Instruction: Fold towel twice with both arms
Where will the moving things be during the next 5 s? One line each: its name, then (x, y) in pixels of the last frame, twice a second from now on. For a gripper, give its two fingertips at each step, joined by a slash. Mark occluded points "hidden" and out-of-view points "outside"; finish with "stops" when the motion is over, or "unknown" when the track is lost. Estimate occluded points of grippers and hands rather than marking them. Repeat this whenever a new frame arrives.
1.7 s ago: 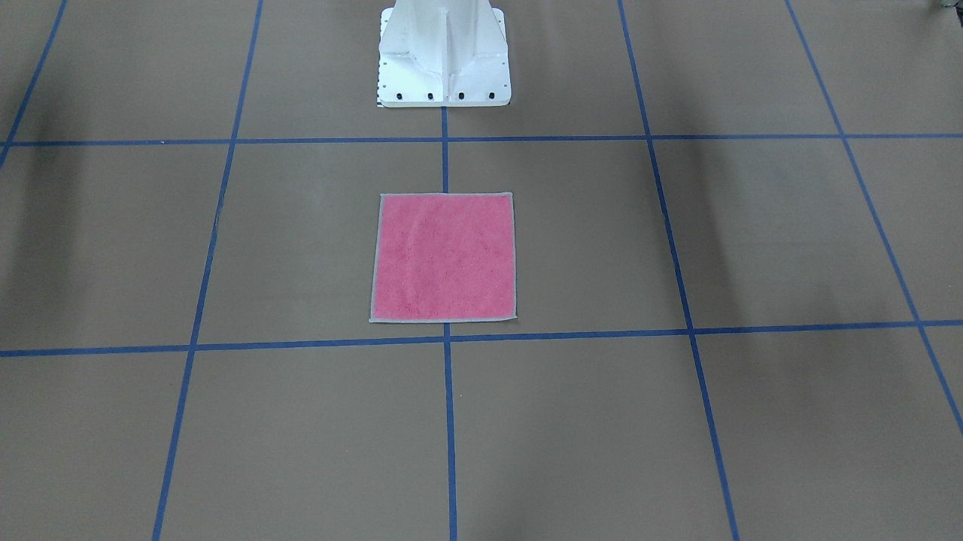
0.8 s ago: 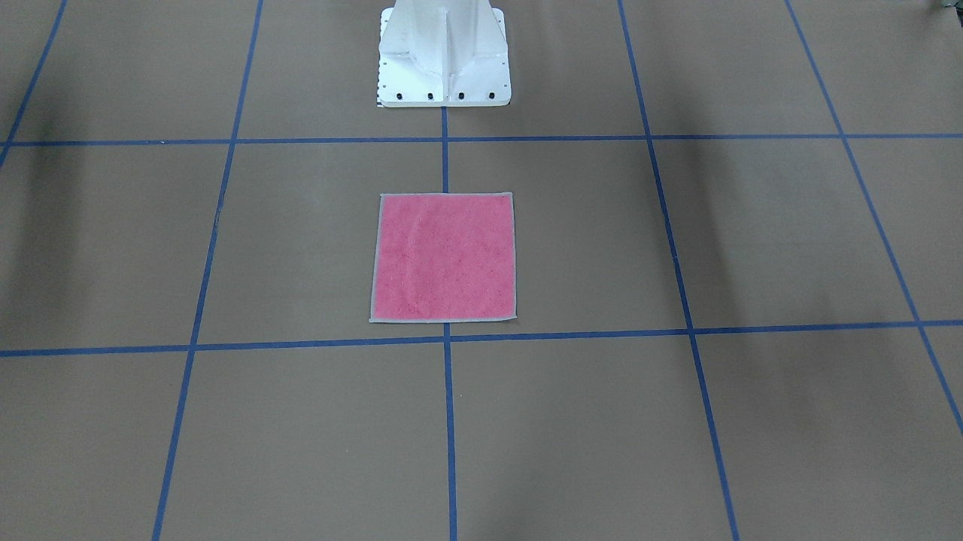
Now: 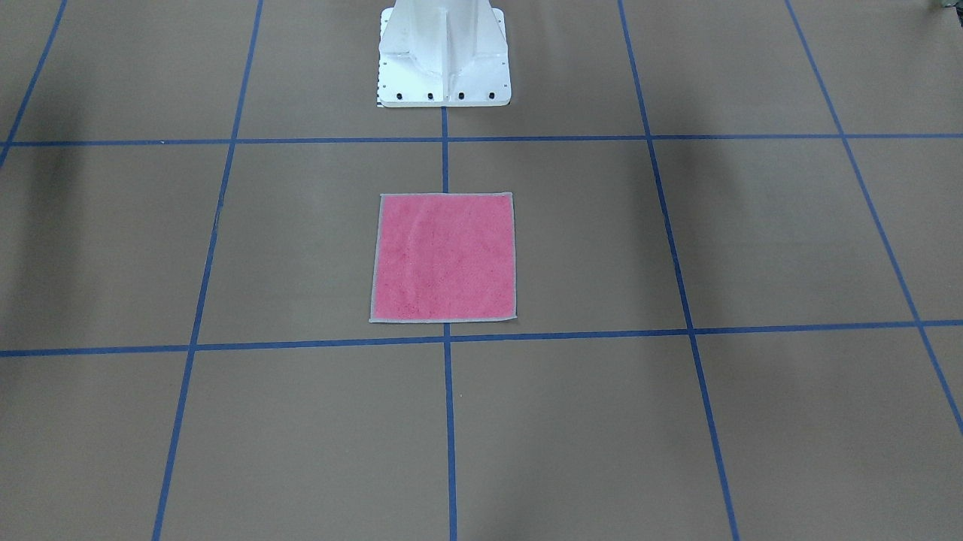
robot's left gripper: outside outside (917, 273)/(852, 256) (785, 267)/(734, 255) (644, 238)/(602, 233) (559, 210)/(521, 208) (526, 197)/(494, 195) (519, 203)/(500, 203) (518, 203)/(501, 203) (508, 200)/(504, 200) (504, 199)/(504, 199)
robot's right gripper: outside outside (2, 268)/outside (139, 274)/(84, 273) (273, 244)/(229, 239) (316, 199)/(276, 202) (323, 191)/(286, 194) (326, 190)/(289, 193) stops

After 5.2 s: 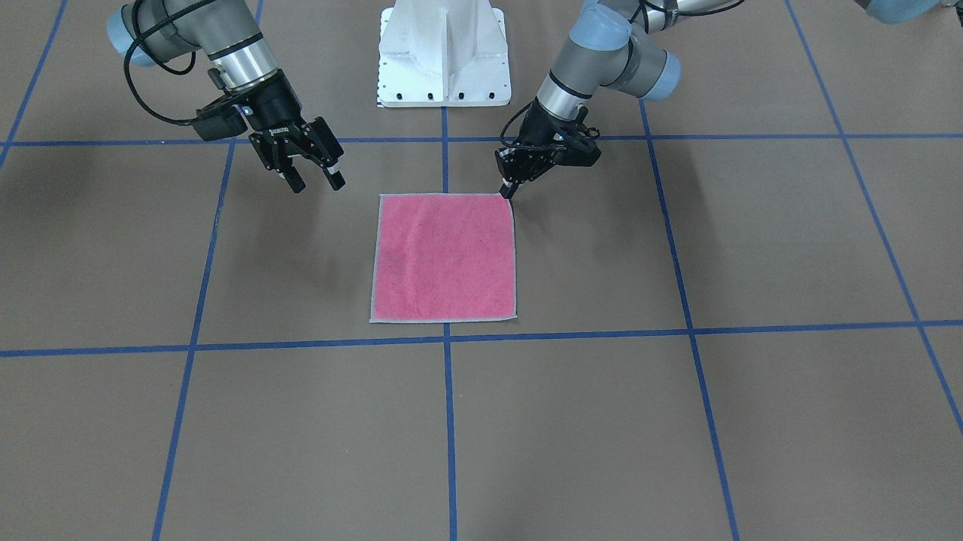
robot's right gripper: (341, 190)/(305, 192) (379, 210)/(348, 205) (403, 204)/(375, 198) (398, 203)/(371, 196) (396, 203)/(374, 197) stops

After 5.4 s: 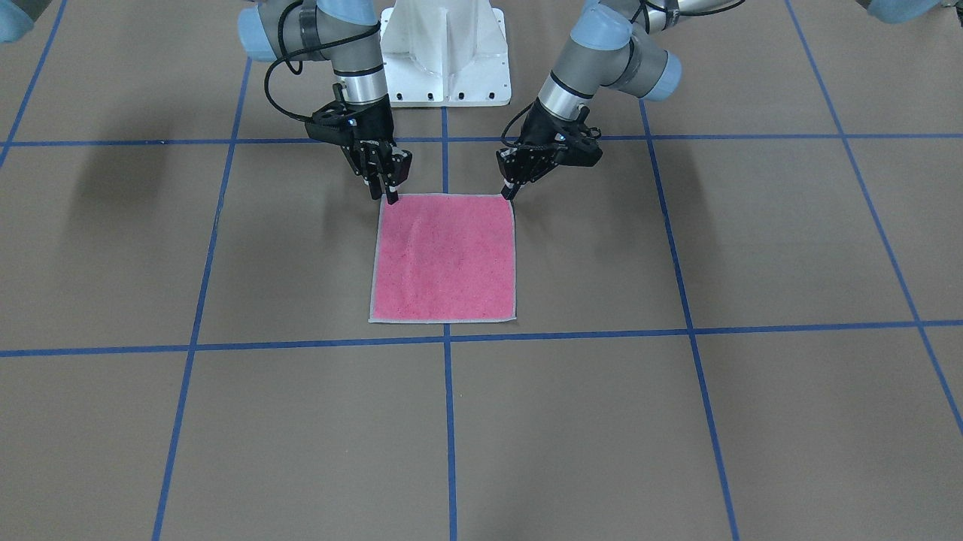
pink and grey towel: (445, 257) (445, 257) (445, 257) (445, 257) (441, 241) (438, 228) (438, 235) (438, 242) (436, 250) (435, 259) (435, 264)
robot's left gripper: (505, 200)/(505, 200) (505, 200)/(505, 200) (505, 200)/(505, 200) (504, 200)/(504, 200) (498, 186)/(498, 186) (488, 158)/(487, 158) (497, 174)/(497, 174) (496, 197)/(495, 197) (494, 224)/(494, 224) (499, 234)/(499, 234) (494, 240)/(494, 240)
robot's right gripper: (393, 203)/(378, 199) (393, 204)/(379, 199) (394, 203)/(387, 201) (391, 202)/(390, 202) (386, 191)/(386, 191) (384, 171)/(384, 171) (380, 198)/(379, 198) (381, 216)/(380, 215) (372, 227)/(372, 227) (369, 239)/(368, 238) (376, 253)/(375, 253)

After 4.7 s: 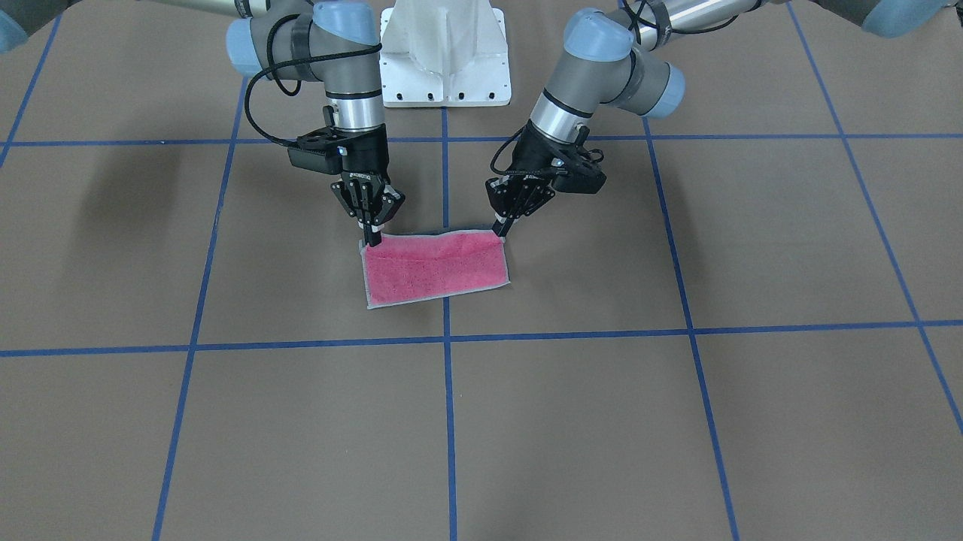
robot's left gripper: (497, 236)/(497, 236) (492, 243)/(492, 243) (492, 245)/(491, 245) (496, 250)/(496, 250) (511, 259)/(496, 260) (528, 259)/(492, 262) (537, 243)/(494, 242) (545, 238)/(502, 236) (539, 243)/(501, 243) (521, 237)/(493, 237) (508, 232)/(481, 234)
robot's right gripper: (374, 245)/(373, 245) (376, 255)/(375, 255) (372, 261)/(372, 260) (374, 265)/(368, 263) (395, 270)/(358, 259) (397, 272)/(351, 259) (355, 293)/(302, 282) (278, 301)/(216, 298) (207, 310)/(139, 312) (200, 311)/(130, 314) (200, 312)/(131, 314)

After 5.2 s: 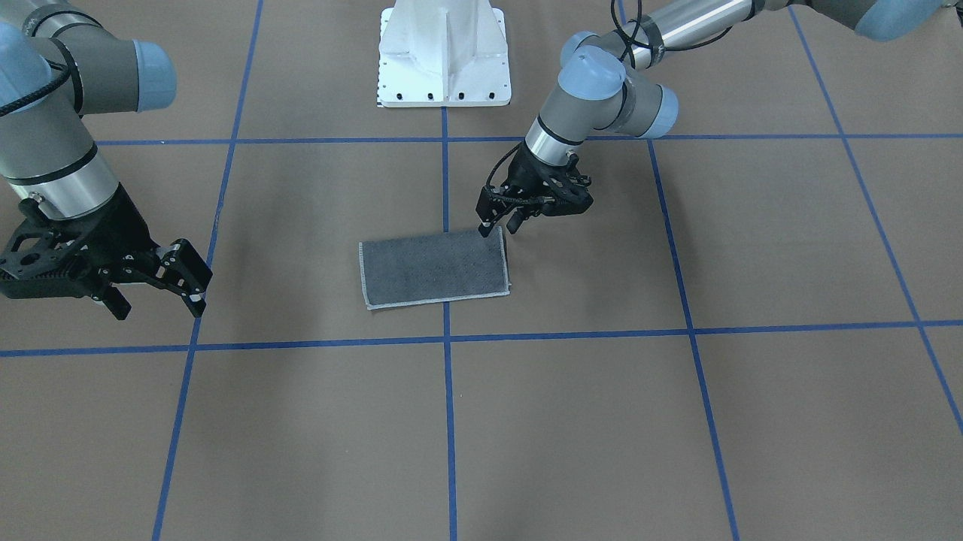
pink and grey towel: (435, 269) (435, 269) (435, 269) (435, 269) (435, 269) (435, 269) (431, 267) (423, 265) (407, 245) (398, 238) (392, 234)
robot's left gripper: (508, 233)/(482, 236) (507, 233)/(482, 237) (506, 236)/(484, 241) (504, 234)/(482, 239) (498, 233)/(483, 237) (495, 233)/(485, 235) (490, 232)/(486, 233) (461, 215)/(460, 215) (412, 180)/(412, 180) (381, 173)/(381, 173) (368, 175)/(367, 175)

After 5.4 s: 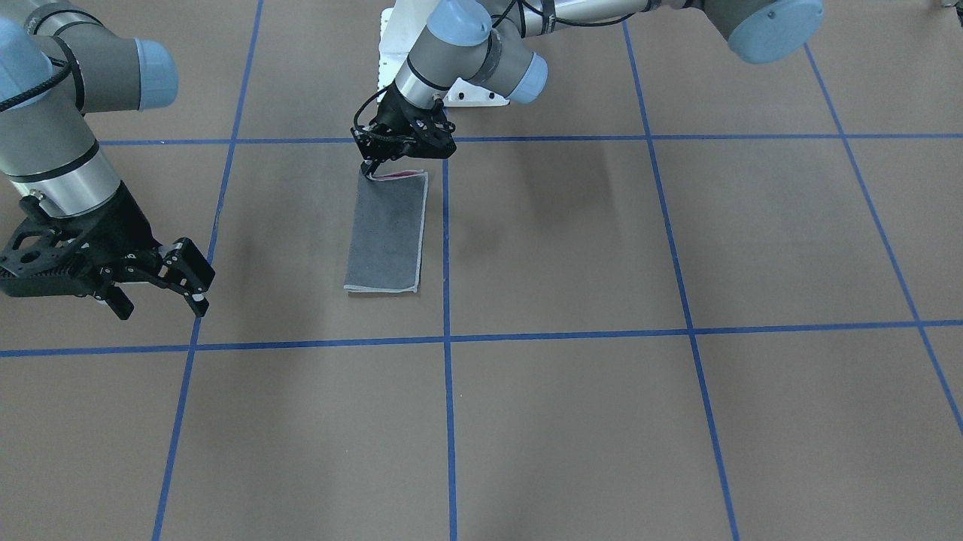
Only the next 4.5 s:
pink and grey towel: (387, 231) (385, 237) (384, 242) (383, 251) (382, 262) (382, 265) stops
robot's left gripper: (366, 174)/(365, 174) (362, 174)/(361, 174) (363, 196)/(362, 196) (359, 218)/(359, 218) (357, 250)/(357, 250) (376, 268)/(375, 268) (366, 276)/(364, 276) (369, 272)/(340, 276) (429, 247)/(370, 252) (631, 235)/(566, 232)
robot's right gripper: (203, 312)/(134, 314) (202, 311)/(133, 313) (201, 311)/(132, 313) (200, 311)/(131, 312) (200, 311)/(131, 312) (200, 311)/(131, 312) (199, 311)/(131, 312) (200, 311)/(131, 313) (175, 322)/(104, 323) (27, 339)/outside

